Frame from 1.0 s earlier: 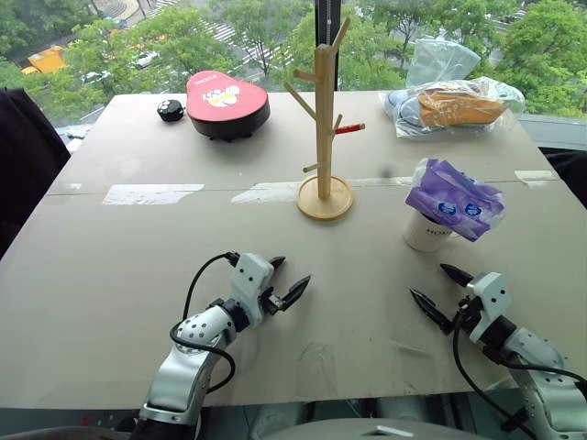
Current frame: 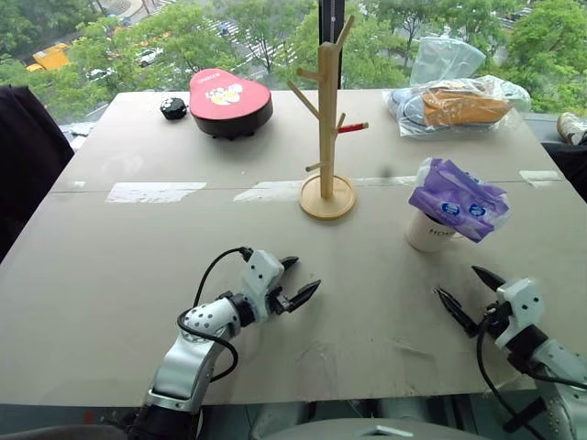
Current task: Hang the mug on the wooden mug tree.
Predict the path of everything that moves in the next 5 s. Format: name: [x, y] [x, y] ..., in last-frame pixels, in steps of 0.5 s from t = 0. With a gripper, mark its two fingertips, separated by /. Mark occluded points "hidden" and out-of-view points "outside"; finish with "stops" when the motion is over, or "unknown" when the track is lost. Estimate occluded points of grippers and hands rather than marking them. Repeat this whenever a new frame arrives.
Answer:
purple tissue pack: [457, 199] [457, 199] [455, 198] [456, 195] [504, 201] [566, 217] [560, 226] [553, 236] [553, 236] [537, 235] [537, 235]
pale pink mug: [438, 220] [438, 220] [438, 220] [438, 220] [438, 220] [438, 220] [438, 220] [438, 220] [441, 225] [425, 174] [385, 146]
left gripper: [299, 258]/[321, 280] [325, 241]/[339, 274] [343, 216]/[359, 258] [340, 218]/[358, 258] [375, 206]/[393, 249] [413, 202]/[430, 246] [406, 206]/[422, 247] [400, 211]/[414, 249] [379, 206]/[395, 242] [332, 192]/[360, 216] [298, 170]/[336, 188]
right gripper: [437, 288]/[471, 266] [460, 243]/[504, 202] [427, 216]/[465, 181] [434, 203]/[446, 197] [488, 204]/[499, 197] [538, 213]/[552, 205] [498, 219]/[523, 210] [458, 225]/[493, 215] [459, 237]/[470, 230] [447, 147]/[451, 139] [378, 110]/[382, 104]

